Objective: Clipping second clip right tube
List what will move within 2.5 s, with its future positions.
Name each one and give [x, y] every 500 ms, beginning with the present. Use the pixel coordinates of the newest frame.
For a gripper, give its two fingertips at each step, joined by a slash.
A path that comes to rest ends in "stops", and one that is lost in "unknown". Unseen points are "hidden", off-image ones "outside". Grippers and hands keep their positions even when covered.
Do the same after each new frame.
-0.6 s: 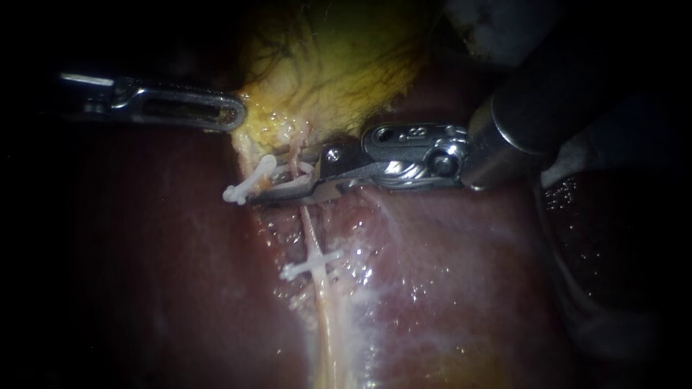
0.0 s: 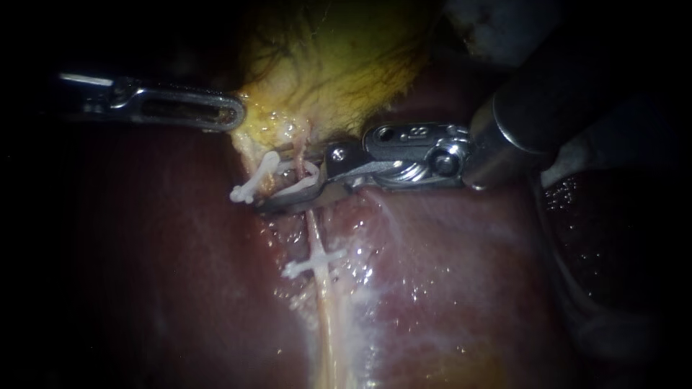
white surgical clip: [289, 182] [290, 209] [290, 240] [302, 252] stops
right gripper: [257, 209]/[255, 168] [260, 238]/[255, 196] [262, 269]/[256, 231] [277, 284]/[266, 248] [273, 279]/[264, 253] [268, 273]/[263, 259]

